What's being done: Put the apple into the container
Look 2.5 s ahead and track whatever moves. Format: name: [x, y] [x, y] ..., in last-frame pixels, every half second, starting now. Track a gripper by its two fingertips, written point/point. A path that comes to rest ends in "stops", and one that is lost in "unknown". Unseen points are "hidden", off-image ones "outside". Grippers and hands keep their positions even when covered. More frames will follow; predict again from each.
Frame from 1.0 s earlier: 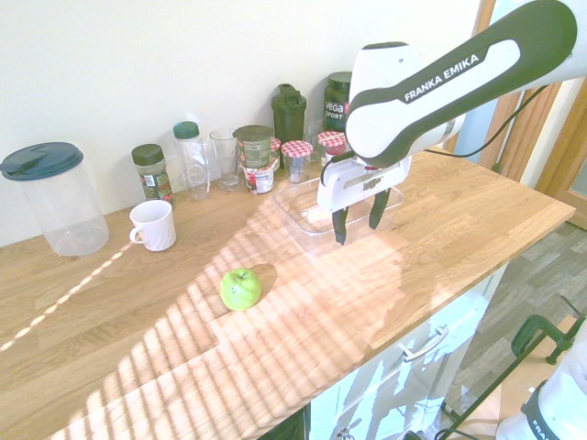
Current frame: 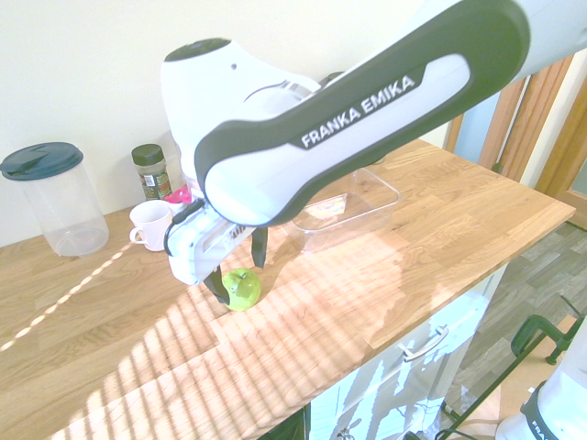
green apple: [240, 290] [240, 290] [240, 290] [240, 255] [264, 205] [321, 196]
robot gripper: [227, 303]/[260, 268] [227, 308]/[254, 274] [229, 314]/[256, 280] [231, 276]/[257, 248] [252, 223]/[281, 203] [309, 211]/[336, 197]

